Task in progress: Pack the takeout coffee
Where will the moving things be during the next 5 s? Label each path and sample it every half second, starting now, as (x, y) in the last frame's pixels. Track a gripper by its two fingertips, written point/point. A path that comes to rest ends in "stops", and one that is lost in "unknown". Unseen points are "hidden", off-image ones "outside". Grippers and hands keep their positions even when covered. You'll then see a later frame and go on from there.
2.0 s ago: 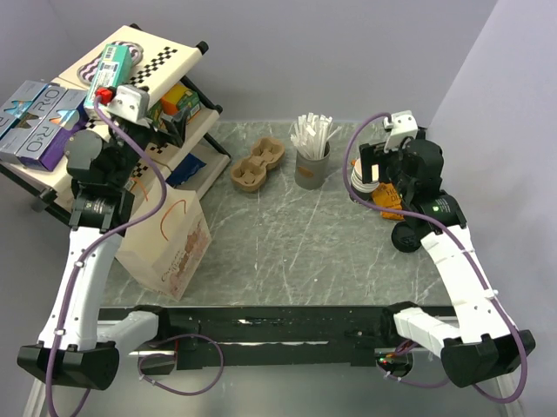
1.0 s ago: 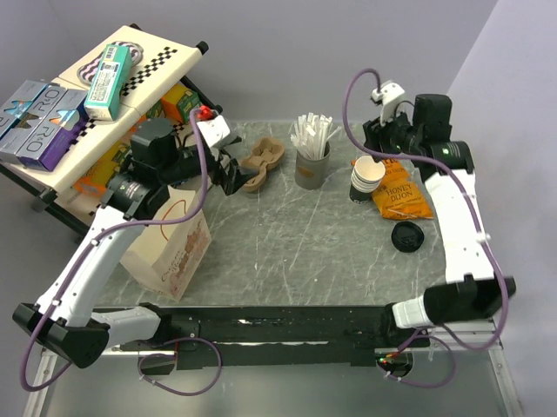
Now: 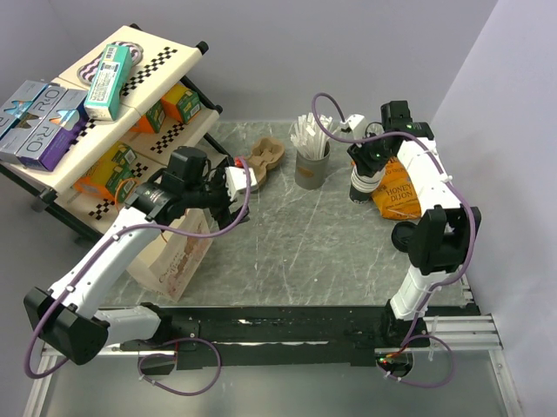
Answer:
robot's left gripper: (239, 188)/(249, 219) (239, 184)/(249, 215) (242, 176)/(253, 206) (242, 176)/(253, 206) (242, 176)/(253, 206) (242, 175)/(253, 206) (243, 174)/(254, 204) (251, 169)/(266, 197) (264, 166)/(282, 189) stops
robot's right gripper: (359, 174)/(365, 166) (358, 176)/(364, 168) (357, 174)/(363, 166) (358, 175)/(363, 169) (359, 177)/(362, 172) (362, 174)/(362, 174) (366, 168)/(366, 168) (366, 165)/(366, 165) (369, 162)/(369, 162) (365, 159)/(365, 159) (364, 157)/(364, 157)

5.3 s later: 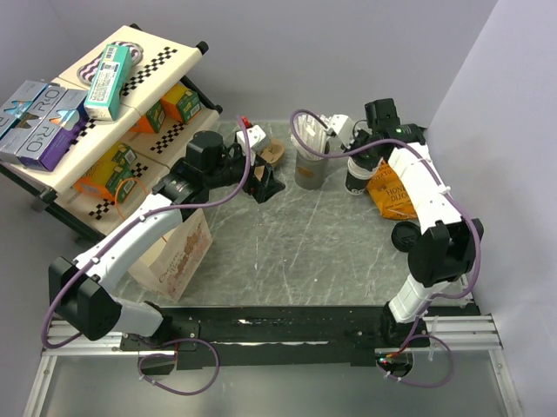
black paper cup: (362, 168) (363, 164) (362, 161) (359, 159) (336, 180) (305, 228) (300, 234) stops
robot's left gripper: (266, 163)/(284, 186) (266, 163)/(284, 186) (267, 163)/(285, 186) (267, 164)/(285, 186) (244, 161)/(267, 181) (211, 141)/(240, 155) (211, 143)/(240, 158) (214, 142)/(242, 157) (225, 147)/(250, 165) (247, 157)/(266, 180) (248, 157)/(267, 181)
robot's right gripper: (361, 162)/(361, 162) (365, 157)/(365, 157) (364, 153)/(364, 153) (357, 149)/(357, 149) (343, 171)/(343, 171) (307, 224)/(307, 224) (299, 230)/(299, 230) (298, 234)/(298, 230) (328, 222)/(333, 209) (381, 240)/(386, 236) (397, 244)/(402, 241)

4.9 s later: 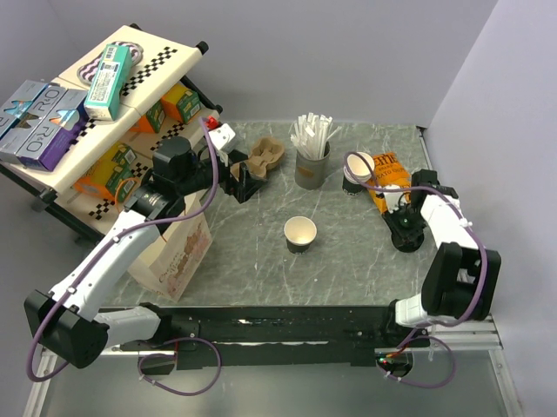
robot's right gripper: (397, 245)/(401, 241) (400, 239)/(405, 235) (398, 238)/(402, 235) (398, 242)/(401, 238) (397, 244)/(401, 241) (398, 243)/(399, 242) (399, 242)/(399, 242) (408, 230)/(408, 230) (402, 241)/(407, 236) stops

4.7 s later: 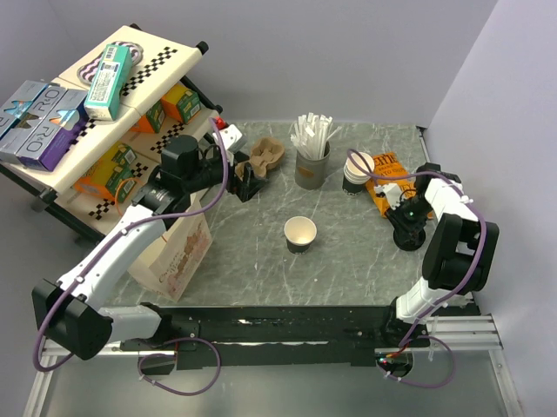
robot's right gripper: (401, 242)/(404, 238) (399, 240)/(403, 237) (398, 241)/(402, 237) (399, 240)/(401, 238) (399, 240)/(401, 239) (400, 238)/(400, 238) (406, 232)/(406, 232) (406, 212)/(408, 211) (403, 241)/(410, 233) (402, 241)/(408, 234) (401, 241)/(405, 237)

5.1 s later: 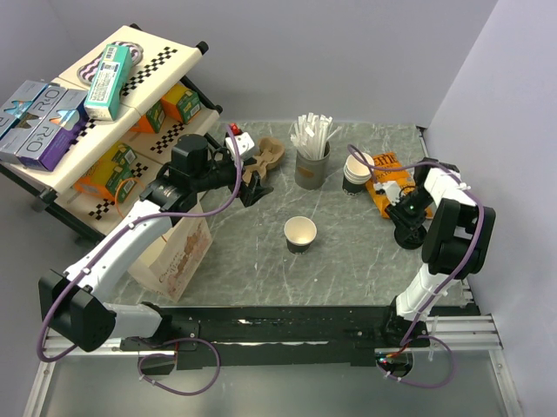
black plastic lid: (410, 234) (410, 231) (402, 209) (377, 179) (321, 193) (311, 213) (304, 225) (303, 226) (302, 226) (300, 229) (300, 231)
robot's left gripper: (257, 162)/(273, 188) (257, 162)/(273, 188) (257, 162)/(273, 188) (269, 162)/(280, 194) (266, 169)/(279, 200) (278, 181)/(290, 209) (284, 189)/(295, 216) (285, 191)/(295, 219) (289, 194)/(298, 222) (291, 196)/(298, 224) (294, 198)/(294, 227)
robot's right gripper: (402, 240)/(405, 236) (404, 238)/(405, 237) (408, 227)/(408, 227) (368, 183)/(368, 183) (317, 196)/(317, 196) (312, 219)/(312, 219) (309, 222)/(309, 222) (310, 222)/(310, 222) (309, 220)/(309, 220) (309, 218)/(309, 218) (320, 197)/(325, 192)

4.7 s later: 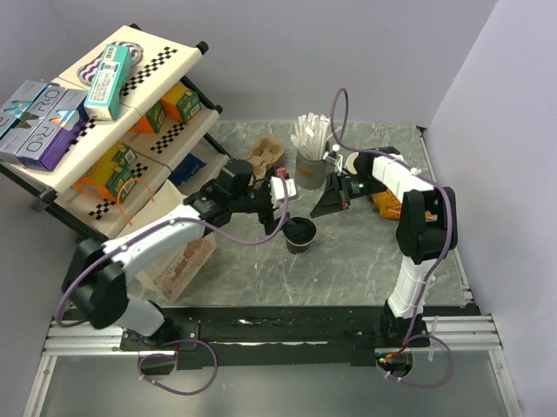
black plastic lid: (299, 230) (300, 231) (300, 231) (299, 231) (299, 231) (299, 231) (299, 231) (299, 230) (302, 228) (304, 219) (304, 224)
robot's left gripper: (289, 193)/(295, 224) (294, 198)/(294, 228) (314, 196)/(312, 231) (325, 225)/(329, 242) (314, 228)/(320, 243) (306, 233)/(312, 246) (305, 237)/(309, 247) (306, 241)/(307, 243) (309, 240)/(309, 240) (305, 218)/(305, 218) (307, 222)/(307, 222)
robot's right gripper: (311, 215)/(310, 215) (322, 187)/(329, 180) (351, 181)/(362, 178) (367, 188)/(380, 186) (371, 191)/(383, 191) (370, 190)/(382, 190) (370, 190)/(382, 191) (369, 190)/(380, 191) (368, 190)/(379, 191) (347, 205)/(359, 198) (322, 220)/(331, 211)

